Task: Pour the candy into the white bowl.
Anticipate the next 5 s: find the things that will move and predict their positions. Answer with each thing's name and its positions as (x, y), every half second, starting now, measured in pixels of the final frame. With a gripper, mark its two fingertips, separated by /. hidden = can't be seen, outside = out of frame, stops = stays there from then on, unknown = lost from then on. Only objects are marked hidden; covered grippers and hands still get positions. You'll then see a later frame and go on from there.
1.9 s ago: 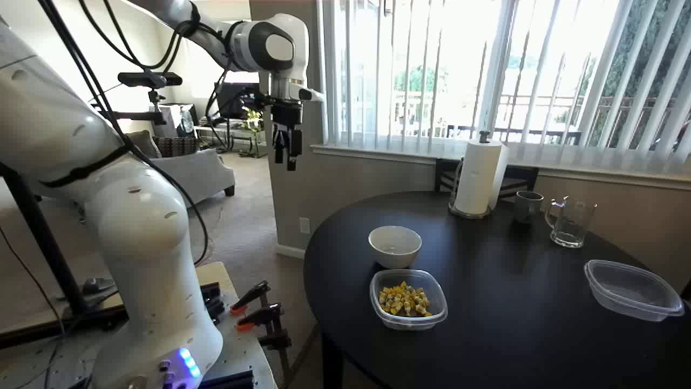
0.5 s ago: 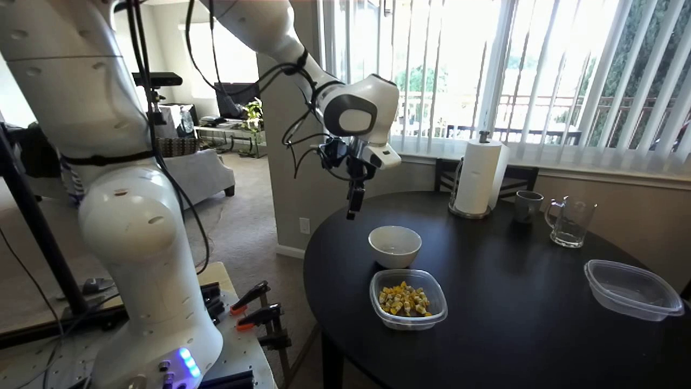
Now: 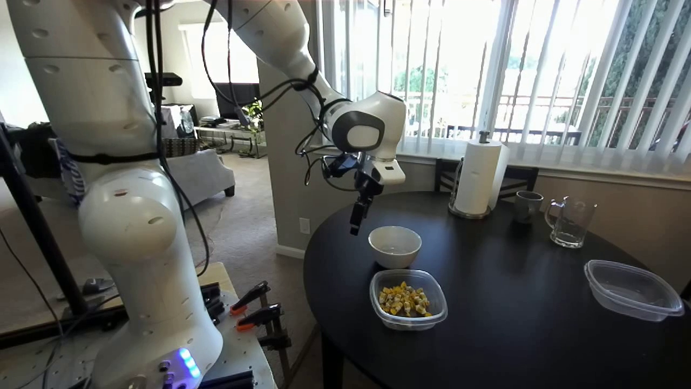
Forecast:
gripper: (354, 234)/(362, 218) (354, 234)/(362, 219) (381, 236)/(388, 219) (434, 268)/(438, 248) (436, 275)/(437, 256) (425, 287)/(427, 268) (416, 296)/(418, 277) (409, 298)/(412, 279) (399, 294)/(401, 275) (400, 289)/(400, 281) (399, 290)/(399, 284)

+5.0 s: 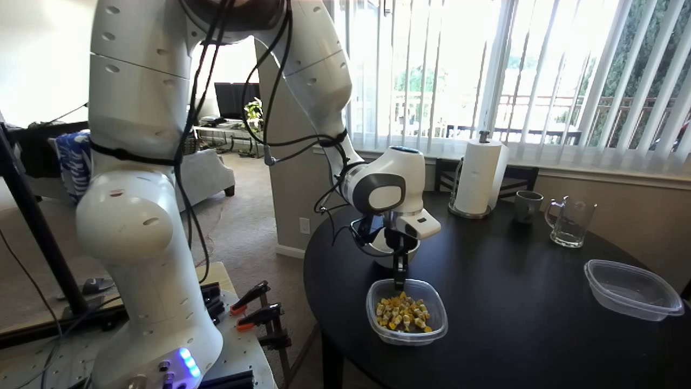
clear square plastic container: (406, 312) (400, 311) (406, 301) (409, 274) (394, 242) (387, 228) (391, 214) (388, 207) (392, 199) (402, 196) (412, 194)
pile of yellow wrapped candy: (403, 313) (397, 313) (404, 307) (408, 284) (394, 251) (387, 237) (390, 223) (387, 216) (390, 211) (401, 208) (410, 208)
gripper: (399, 290)/(399, 284) (400, 288)/(400, 285) (408, 271)/(409, 269) (408, 243)/(408, 241) (392, 214)/(392, 212) (387, 202)/(388, 200) (396, 189)/(397, 186) (393, 184)/(395, 181) (395, 178)/(396, 175) (403, 172)/(405, 169) (418, 172)/(420, 168)

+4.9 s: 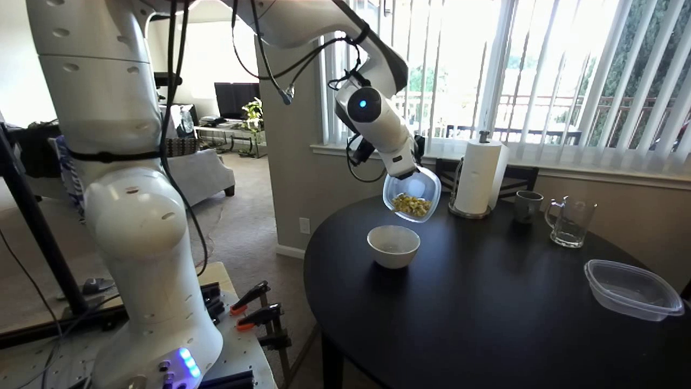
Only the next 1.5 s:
clear square plastic container: (411, 193) (413, 199) (415, 205) (416, 209)
pile of yellow wrapped candy: (411, 205) (405, 222) (398, 239) (394, 251)
gripper: (417, 171)/(419, 167) (421, 178)/(423, 175) (422, 184)/(424, 181) unknown

